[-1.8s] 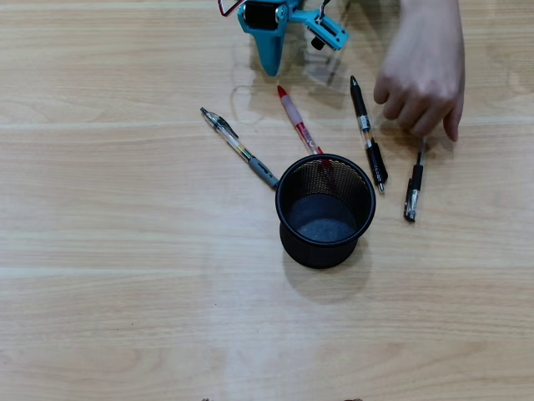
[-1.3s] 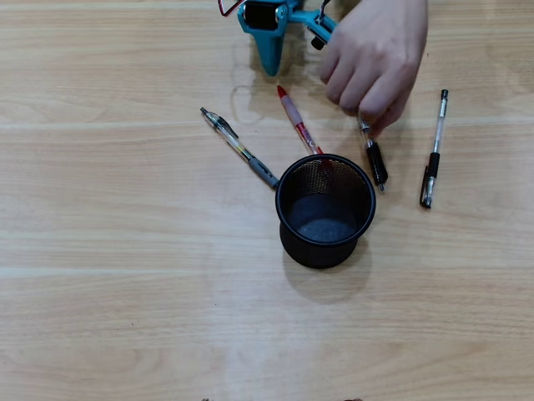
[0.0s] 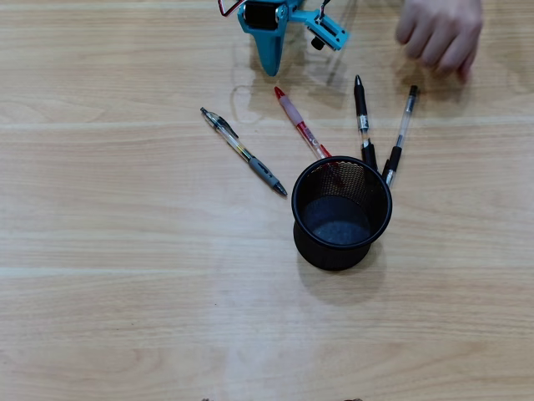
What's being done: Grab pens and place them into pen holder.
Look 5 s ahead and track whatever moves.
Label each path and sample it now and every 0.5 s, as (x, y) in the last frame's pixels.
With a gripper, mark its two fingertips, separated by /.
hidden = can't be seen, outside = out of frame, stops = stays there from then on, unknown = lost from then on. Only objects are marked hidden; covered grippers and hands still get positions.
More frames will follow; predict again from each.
grey-grip clear pen: (244, 152) (244, 152) (244, 152) (244, 152) (244, 152) (244, 152) (236, 146) (217, 132) (198, 118) (263, 158) (358, 220)
gripper: (271, 74)/(271, 74) (270, 74)/(270, 74) (254, 73)/(254, 73) (271, 74)/(271, 74) (257, 84)/(249, 89) (229, 115)/(208, 129) (242, 131)/(223, 147) (242, 139)/(238, 142) (192, 127)/(187, 129) (332, 166)/(325, 167) (351, 222)/(346, 224)

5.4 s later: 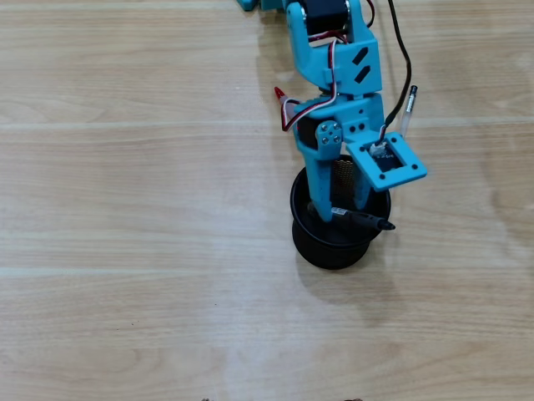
red pen: (309, 137) (309, 137) (309, 137) (309, 137) (304, 122) (302, 102) (323, 120) (342, 192) (329, 218) (315, 217) (315, 217)
gripper: (357, 213)/(339, 221) (287, 57)/(271, 64) (303, 96)/(292, 111) (304, 109)/(293, 125) (292, 116)/(289, 119) (279, 68)/(274, 71) (311, 147)/(304, 147) (334, 192)/(328, 193) (342, 189)/(329, 192) (330, 76)/(319, 82) (370, 81)/(359, 85)

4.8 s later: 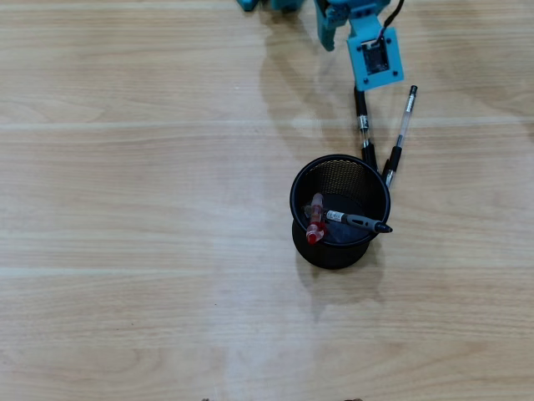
red pen: (315, 217) (315, 217) (315, 217) (315, 217) (315, 217) (313, 213) (307, 203) stops
black retractable pen: (365, 134) (365, 134) (367, 133) (366, 157) (366, 180) (351, 200) (314, 215) stops
clear capped pen with black grip: (399, 143) (399, 143) (422, 145) (422, 145) (422, 145) (422, 145) (422, 145) (422, 145) (424, 145) (438, 141) (455, 128)
gripper: (351, 46)/(340, 51) (370, 97)/(355, 104) (357, 97)/(353, 99) (399, 95)/(394, 97) (359, 177)/(353, 178) (358, 193)/(347, 195) (399, 168)/(388, 173) (441, 98)/(430, 105) (425, 120)/(410, 128) (425, 123)/(422, 125) (459, 120)/(454, 122)

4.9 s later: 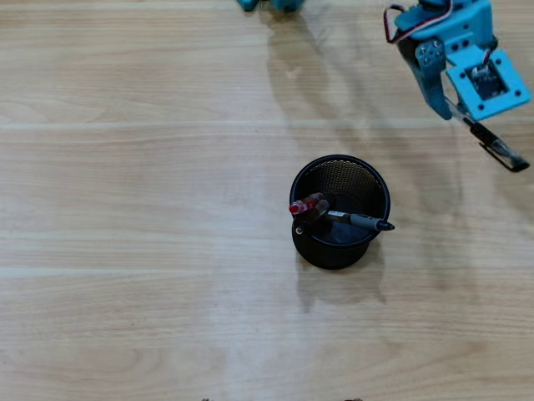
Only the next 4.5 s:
clear capped pen with black grip: (473, 125) (380, 140) (364, 169) (347, 197) (330, 225) stops
gripper: (464, 115)/(459, 118) (381, 151)/(375, 152) (368, 173)/(363, 175) (349, 191)/(338, 193) (362, 144)/(360, 145) (293, 84)/(288, 89) (302, 72)/(300, 79) stops

